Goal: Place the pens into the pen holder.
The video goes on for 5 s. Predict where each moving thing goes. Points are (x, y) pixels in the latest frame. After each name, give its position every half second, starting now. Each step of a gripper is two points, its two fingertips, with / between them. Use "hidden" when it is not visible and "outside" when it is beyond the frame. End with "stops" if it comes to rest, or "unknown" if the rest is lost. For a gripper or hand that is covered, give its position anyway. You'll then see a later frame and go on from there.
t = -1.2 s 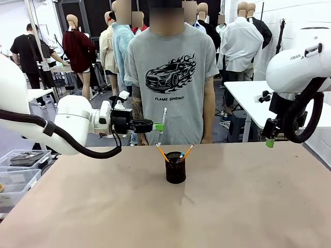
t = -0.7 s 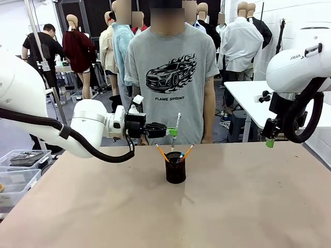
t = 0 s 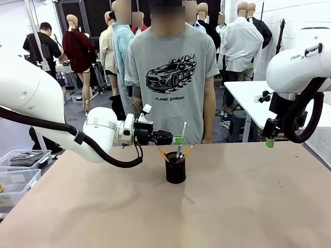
white and gray pen: (181, 141) (181, 144) (180, 148) (180, 151) (179, 155) stops
robot's left gripper: (183, 141)/(183, 140) (183, 144)/(183, 143) (180, 145)/(180, 144) (180, 147)/(180, 144) (179, 145)/(179, 140) (176, 141)/(176, 136) (155, 126)/(155, 121) (112, 137)/(110, 132) (91, 156)/(87, 153) (77, 161)/(66, 155) (74, 162)/(62, 155)

